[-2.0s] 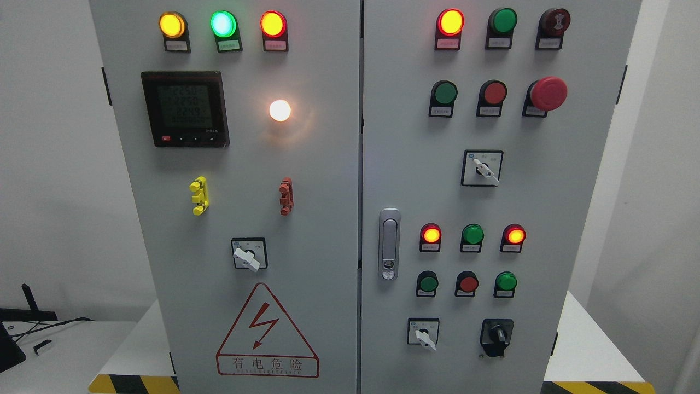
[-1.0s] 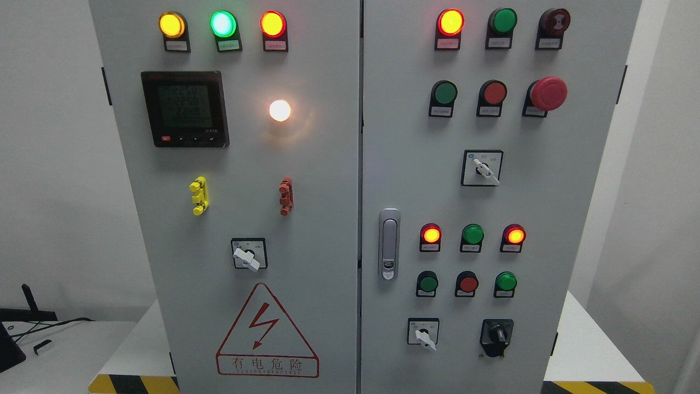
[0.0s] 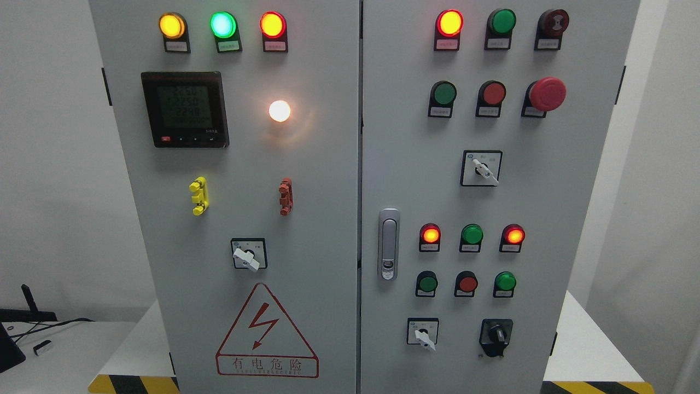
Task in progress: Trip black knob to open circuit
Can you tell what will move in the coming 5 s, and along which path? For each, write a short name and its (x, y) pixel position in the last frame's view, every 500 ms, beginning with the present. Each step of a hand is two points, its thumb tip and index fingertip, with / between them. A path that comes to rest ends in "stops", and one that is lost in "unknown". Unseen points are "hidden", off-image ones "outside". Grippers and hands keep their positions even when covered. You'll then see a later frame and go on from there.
right robot hand: outside outside outside outside outside (565, 378)/(577, 381) (544, 367)/(554, 366) (525, 357)/(533, 353) (514, 355)/(521, 350) (503, 352)/(509, 347) (497, 351)/(503, 347)

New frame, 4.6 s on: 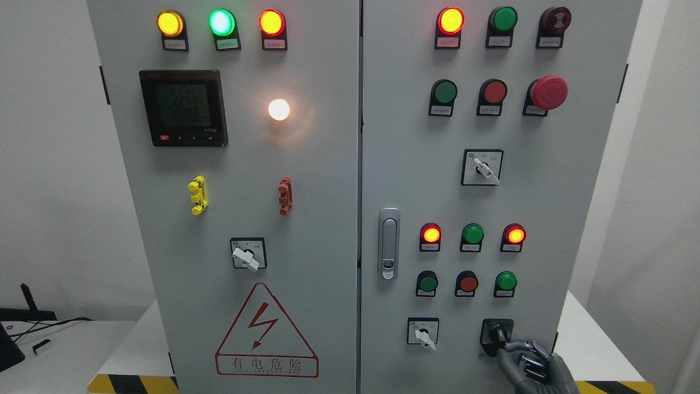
right robot hand: (501, 351)/(506, 347) (495, 351)/(502, 347) (491, 351)/(499, 347) (488, 350)/(496, 346) (482, 351)/(492, 345) (475, 352)/(491, 345) (475, 352)/(492, 346) (476, 353)/(493, 346) (481, 356)/(493, 350) (491, 361)/(496, 355) (498, 361)/(502, 356)

